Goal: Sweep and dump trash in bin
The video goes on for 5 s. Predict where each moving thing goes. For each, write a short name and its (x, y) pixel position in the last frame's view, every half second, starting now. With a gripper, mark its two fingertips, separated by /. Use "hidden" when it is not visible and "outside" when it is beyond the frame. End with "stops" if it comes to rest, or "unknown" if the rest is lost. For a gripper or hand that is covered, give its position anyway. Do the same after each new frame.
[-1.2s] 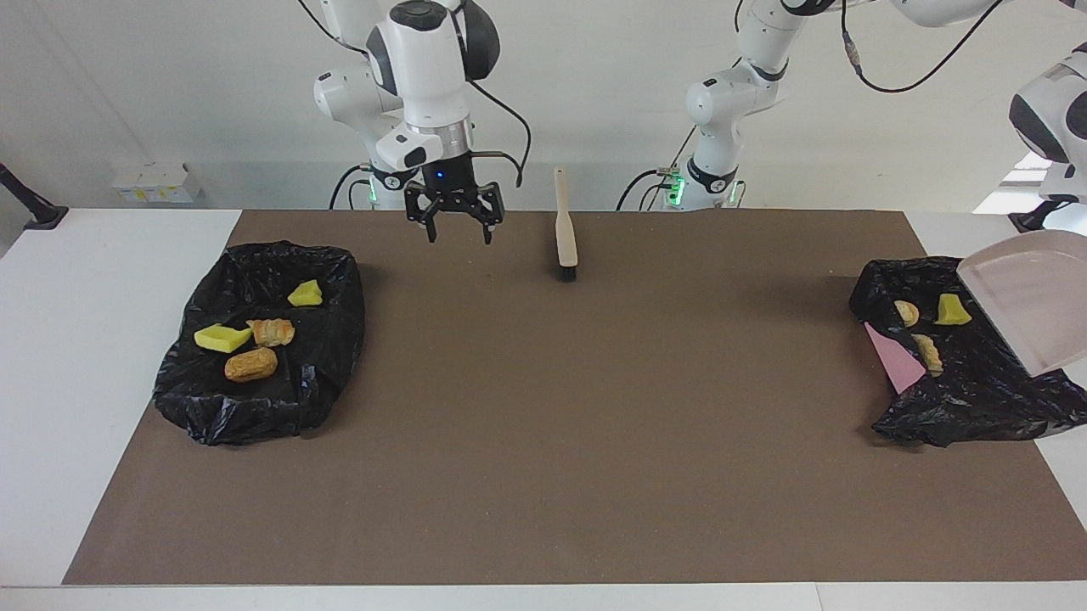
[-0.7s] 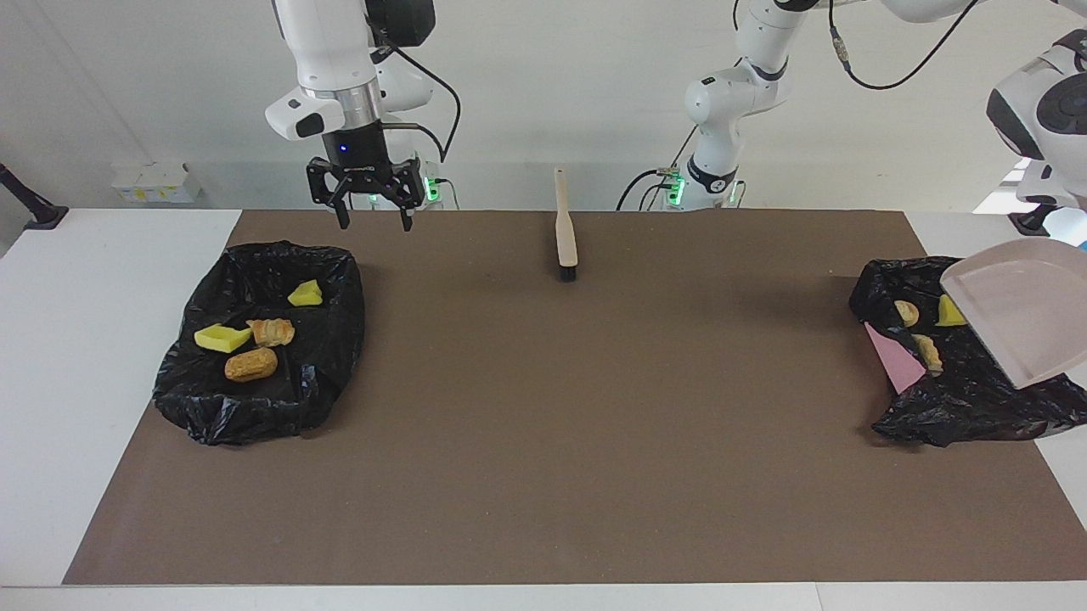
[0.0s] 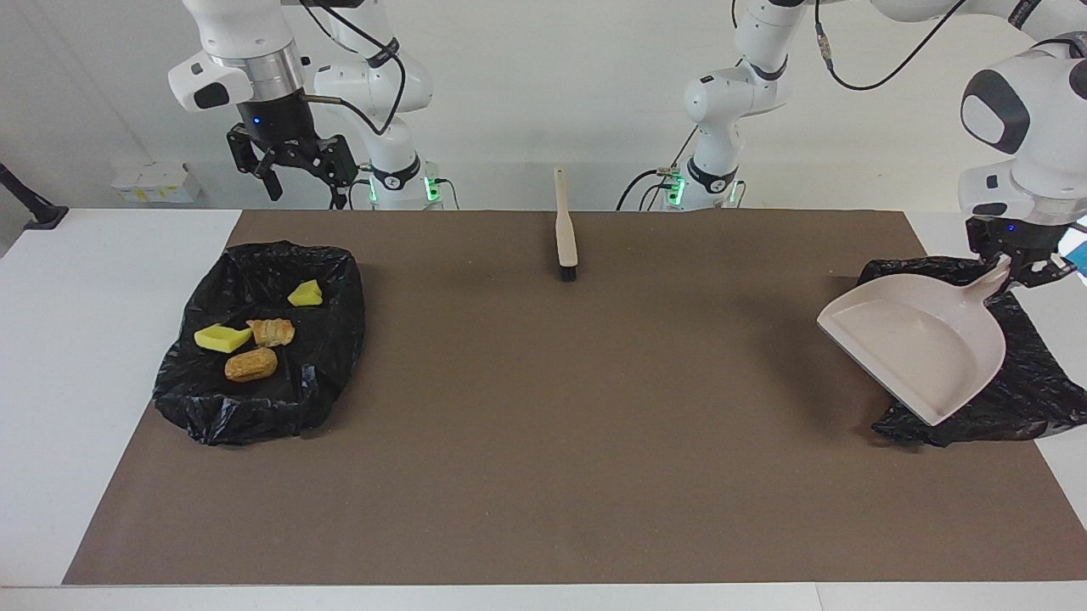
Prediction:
pale pink dustpan: (919, 339) (824, 344) (722, 351) (646, 366) (585, 380) (576, 372) stops
robot's left gripper: (985, 274)/(1003, 286) (853, 265)/(872, 273) (730, 270)/(747, 275) (637, 296)/(653, 297) (576, 310)/(591, 312) (583, 319)/(625, 319) (650, 343)/(696, 336) (715, 335)/(764, 330) (789, 302)/(842, 303) (819, 255)/(878, 256) (820, 237)/(879, 240)

